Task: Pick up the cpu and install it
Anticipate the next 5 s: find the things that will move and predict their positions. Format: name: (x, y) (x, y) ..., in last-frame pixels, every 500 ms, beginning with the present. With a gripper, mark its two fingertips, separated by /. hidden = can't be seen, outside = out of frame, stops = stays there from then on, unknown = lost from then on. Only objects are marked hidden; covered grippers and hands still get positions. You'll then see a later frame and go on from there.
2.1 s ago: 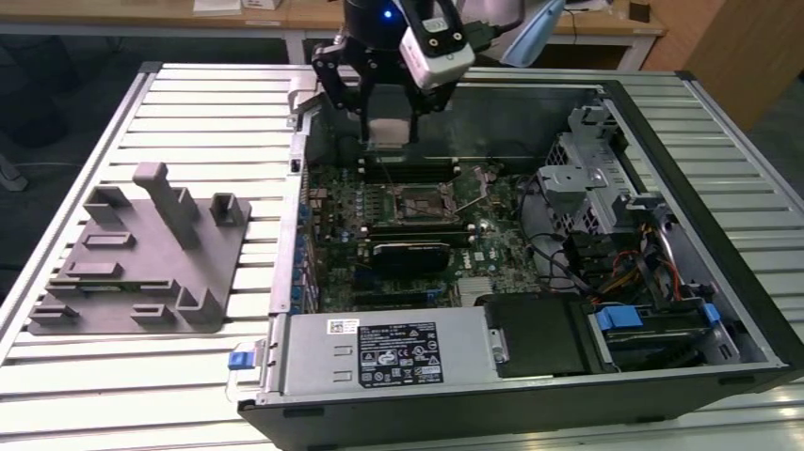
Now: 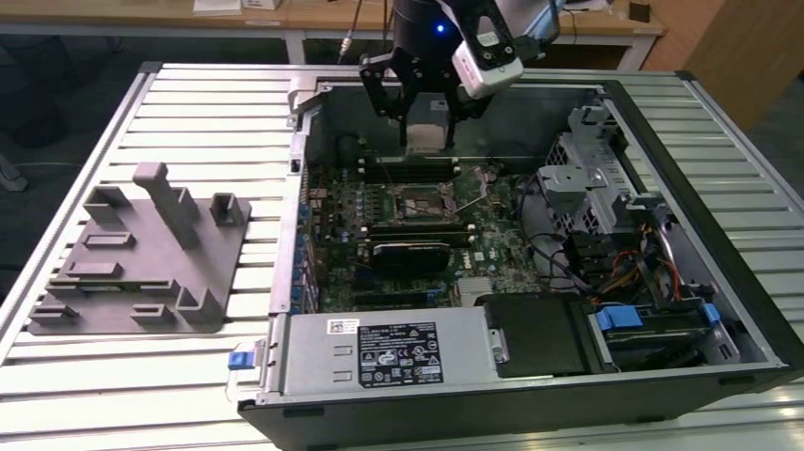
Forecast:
silver square CPU: (426, 138) (426, 142) (426, 148) (428, 153) (429, 157) (430, 160) (431, 163) (430, 166) (429, 169) stops
gripper: (444, 142)/(405, 141) (444, 146)/(405, 145) (444, 152)/(406, 151) (445, 157)/(408, 156) (448, 161)/(411, 160) (448, 164)/(412, 164) (448, 167)/(412, 167) (446, 169)/(411, 168) (445, 171)/(411, 170) (444, 174)/(410, 174) (443, 177)/(410, 177)

